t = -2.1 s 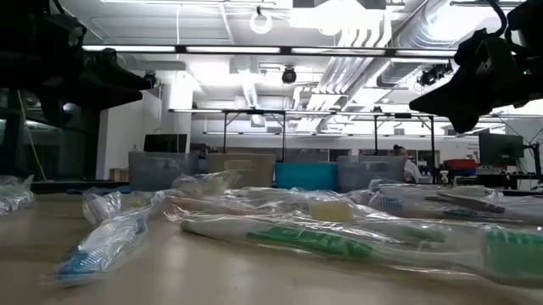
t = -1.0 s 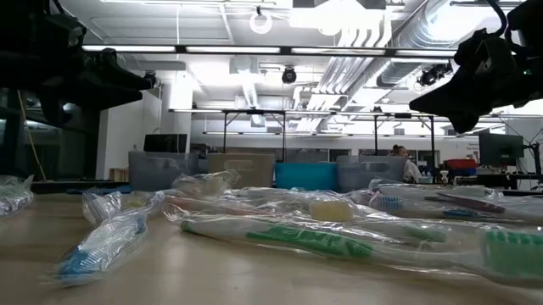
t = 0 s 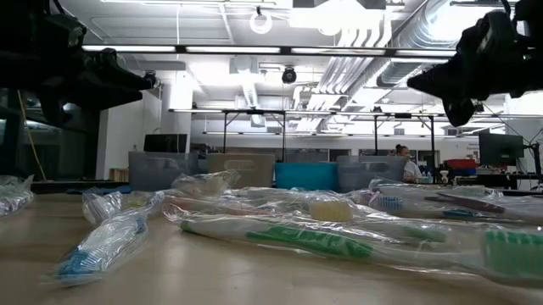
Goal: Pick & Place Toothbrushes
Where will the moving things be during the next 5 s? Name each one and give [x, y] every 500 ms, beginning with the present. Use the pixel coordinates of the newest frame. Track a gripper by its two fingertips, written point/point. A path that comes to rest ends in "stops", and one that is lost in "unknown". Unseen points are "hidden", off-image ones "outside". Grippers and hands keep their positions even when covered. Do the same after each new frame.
robot's right gripper: [407, 85]/[407, 85] [404, 80]/[404, 80] [420, 87]/[420, 87] [491, 103]/[491, 103] outside outside outside outside outside outside outside

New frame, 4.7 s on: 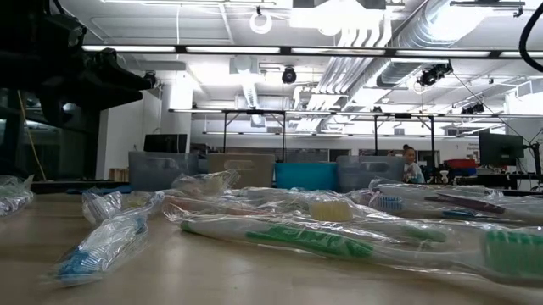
wrapped white toothbrush: hidden hidden hidden hidden hidden hidden hidden [509, 134] [456, 135] [403, 136] [360, 138]
robot's right gripper: outside outside outside outside outside outside outside [491, 129]/[493, 129] [390, 116]/[391, 116] [355, 114]/[355, 115] [346, 130]/[347, 130]

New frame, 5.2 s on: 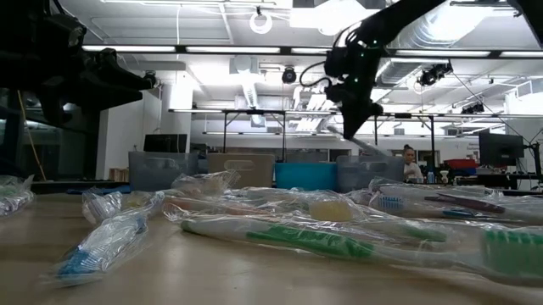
wrapped white toothbrush: [358, 142] [360, 162] [363, 176] hidden hidden hidden hidden hidden hidden hidden hidden
robot's right gripper: [348, 140]/[348, 140] [352, 159]/[353, 159] [356, 176]/[357, 176] [359, 182]/[364, 181] [367, 147]/[379, 148] [382, 128]/[392, 130] [422, 153]/[431, 153] [441, 165]/[448, 164] [456, 191]/[461, 189] [454, 191]/[457, 189] [451, 191]/[452, 189]

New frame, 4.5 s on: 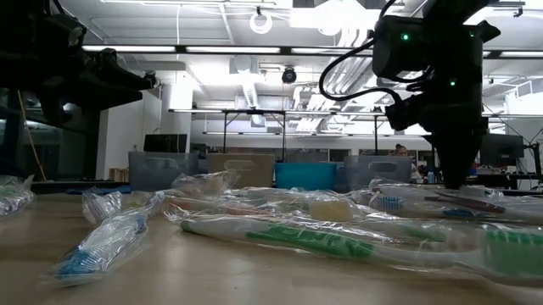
wrapped white toothbrush: [419, 189] [418, 188] [417, 187] [388, 146] [369, 135] [363, 151] [364, 171] [368, 180] stops
robot's right gripper: [454, 191]/[457, 189] [451, 191]/[452, 189] [448, 190]/[448, 190] [410, 123]/[410, 123] [393, 120]/[393, 120] [381, 143]/[381, 143] [374, 165]/[374, 165] [373, 175]/[373, 175] [374, 169]/[381, 168] [395, 136]/[408, 138] [434, 149]/[447, 148]

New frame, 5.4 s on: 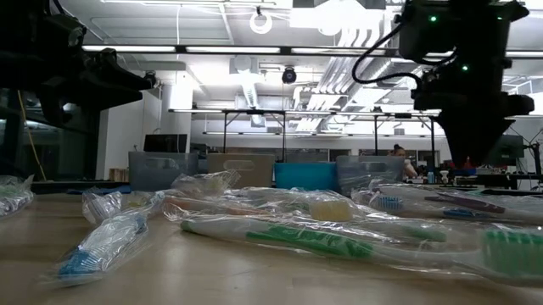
wrapped pale toothbrush: [502, 197] [502, 197] [502, 197] [498, 193] [464, 168] [387, 122] [326, 108] [306, 135] [308, 148] [310, 153] [312, 156]
robot's right gripper: [463, 166]/[477, 164] [476, 190]/[491, 189] [482, 202]/[494, 201] [490, 202]/[491, 202] [434, 159]/[434, 159] [359, 106]/[359, 106] [313, 94]/[313, 94] [295, 124]/[295, 124] [301, 137]/[301, 137] [304, 143]/[304, 143] [309, 150]/[309, 150]

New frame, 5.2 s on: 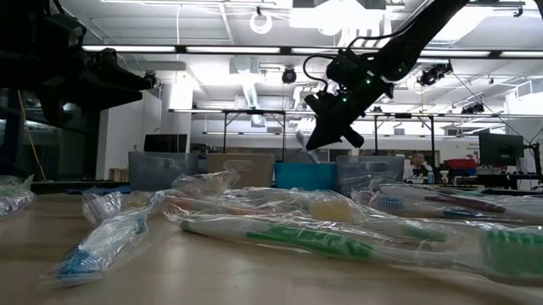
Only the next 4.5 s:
wrapped dark and white toothbrush: [446, 193] [446, 193] [446, 193] [446, 193] [446, 193] [446, 193] [446, 193] [445, 193] [430, 182] [377, 134]
robot's right gripper: [307, 148]/[307, 148] [301, 146]/[307, 150] [304, 150]/[311, 154] [329, 137]/[337, 141] [397, 158]/[407, 159] [404, 171]/[415, 172] [400, 191]/[410, 191] [401, 204]/[404, 203] [392, 184]/[394, 184] [344, 123]/[345, 123]

